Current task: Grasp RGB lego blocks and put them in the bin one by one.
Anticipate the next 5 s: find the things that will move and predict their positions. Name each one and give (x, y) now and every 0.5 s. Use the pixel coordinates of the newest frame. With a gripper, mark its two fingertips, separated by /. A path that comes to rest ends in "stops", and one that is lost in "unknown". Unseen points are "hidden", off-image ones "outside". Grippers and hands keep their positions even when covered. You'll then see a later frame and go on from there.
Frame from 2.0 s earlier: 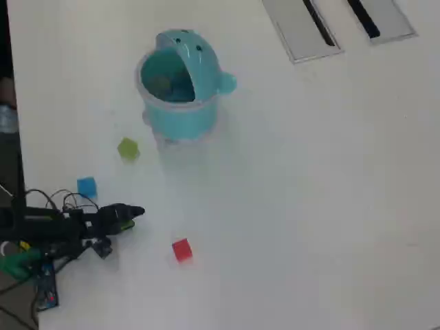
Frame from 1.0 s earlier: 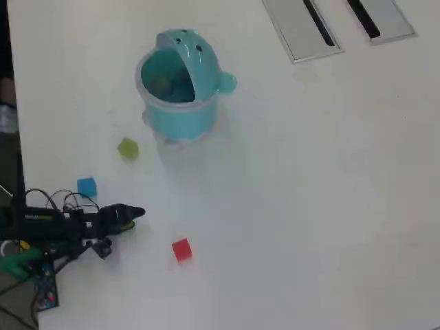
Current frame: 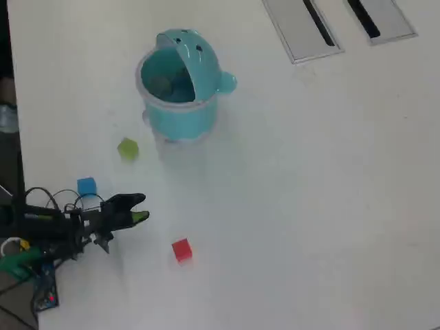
red block: (182, 250) (182, 250) (182, 250) (182, 250) (182, 250) (182, 250) (182, 250) (182, 250) (189, 245) (197, 239) (187, 206)
gripper: (147, 197)/(148, 210) (146, 194)/(148, 212) (147, 200)/(149, 217) (155, 205)/(157, 221) (166, 218)/(168, 233) (174, 227)/(176, 241) (181, 238)/(183, 252) (182, 244)/(185, 258) (189, 250)/(191, 260) (200, 231)/(201, 243) (190, 198)/(191, 209)

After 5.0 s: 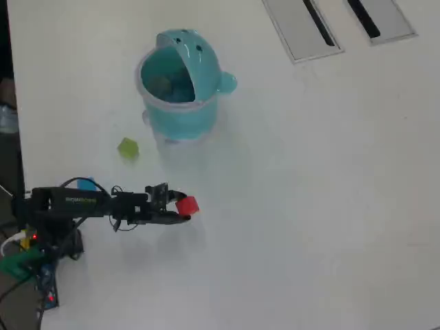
red block: (187, 206) (171, 179) (159, 161) (149, 140) (147, 110) (144, 76) (155, 73) (159, 76) (169, 85) (178, 94) (186, 101)
gripper: (190, 198)/(191, 209) (172, 170)/(176, 180) (159, 150)/(165, 161) (148, 131)/(156, 141) (140, 95)/(150, 103) (139, 67)/(150, 74) (151, 64)/(161, 70) (155, 70)/(165, 75) (149, 69)/(160, 73) (137, 64)/(149, 69) (122, 99)/(134, 103)

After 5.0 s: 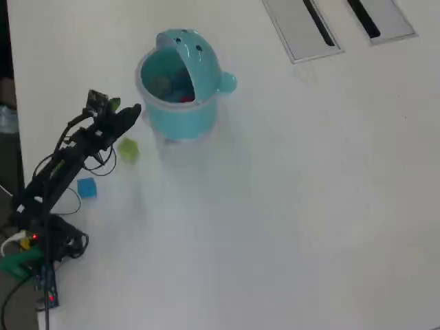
green block: (128, 148) (128, 148) (128, 148) (128, 148) (128, 148) (128, 148) hidden (129, 148) (128, 146) (121, 122) (117, 71)
gripper: (122, 99)/(134, 103) (110, 116)/(124, 119) (108, 129)/(121, 134) (106, 135)/(120, 139) (111, 136)/(124, 141) (121, 139)/(134, 143) (122, 139)/(134, 143) (122, 146)/(134, 150) (123, 144)/(132, 148) (118, 120)/(127, 124) (109, 44)/(120, 49)

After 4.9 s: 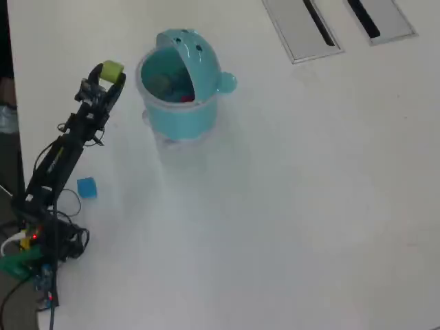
green block: (111, 72) (137, 68) (155, 72) (159, 82) hidden hidden hidden hidden hidden hidden hidden
gripper: (108, 62)/(119, 68) (139, 48)/(149, 54) (160, 63)/(170, 68) (157, 69)/(170, 75) (139, 83)/(151, 89) (117, 112)/(131, 117) (96, 138)/(111, 141) (90, 163)/(105, 164) (79, 179)/(94, 178) (78, 181)/(94, 180) (80, 182)/(95, 182)

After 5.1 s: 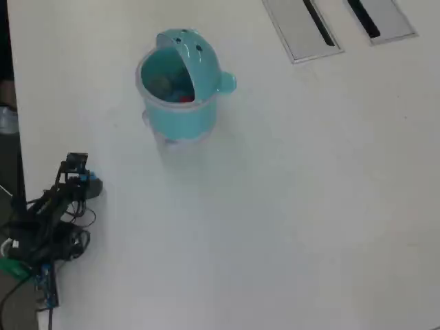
blue block: (87, 181) (89, 179) (90, 175) (99, 126) (119, 91) hidden hidden hidden hidden hidden hidden
gripper: (81, 183)/(96, 183) (85, 181)/(96, 181) (86, 170)/(96, 171) (94, 118)/(105, 121) (111, 81)/(122, 85) (137, 55)/(147, 59) (167, 65)/(179, 72) (153, 74)/(167, 82) (135, 81)/(149, 91) (125, 90)/(141, 101) (126, 108)/(141, 124)

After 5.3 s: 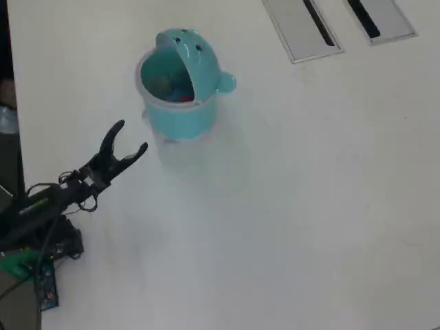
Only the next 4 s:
gripper: (128, 120)/(142, 136) (135, 135)/(148, 151) (140, 153)/(151, 168) (138, 170)/(147, 184) (134, 178)/(142, 190) (139, 184)/(144, 196) (145, 198)/(141, 209) (143, 207)/(135, 216) (143, 210)/(134, 220)

